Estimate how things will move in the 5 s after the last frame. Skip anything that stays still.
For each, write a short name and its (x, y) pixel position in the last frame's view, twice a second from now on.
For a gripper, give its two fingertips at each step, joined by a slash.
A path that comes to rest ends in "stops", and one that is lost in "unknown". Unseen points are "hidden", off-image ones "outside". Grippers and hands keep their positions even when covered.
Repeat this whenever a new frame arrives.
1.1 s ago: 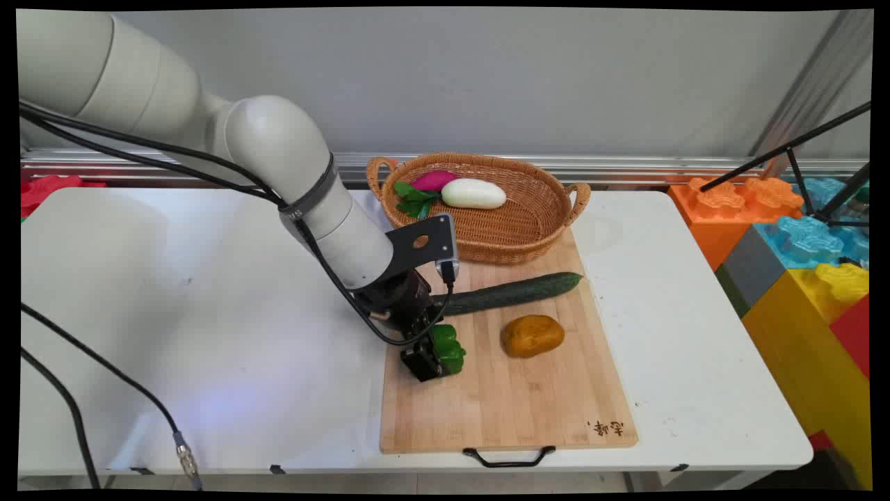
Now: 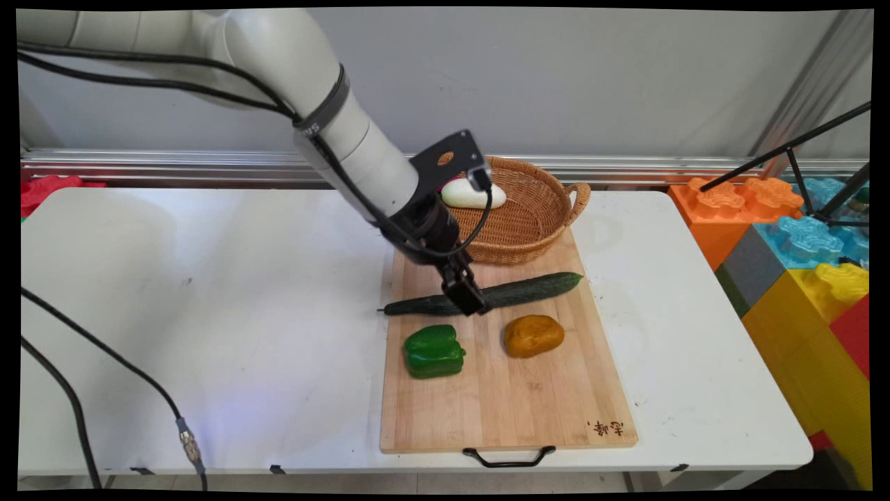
dark green cucumber: (484, 295) (484, 295) (484, 295) (484, 295) (484, 295) (484, 295) (487, 282) (498, 221) (502, 152) (493, 165) (487, 191)
black robot gripper: (474, 313)/(483, 308) (489, 292)/(496, 285) (489, 293)/(496, 285) (486, 299)/(490, 287) (480, 309)/(481, 289) (475, 317)/(471, 291) (477, 299)/(474, 278) (483, 234)/(480, 215) (482, 164)/(480, 148) (475, 175)/(476, 159) (472, 197)/(476, 177)

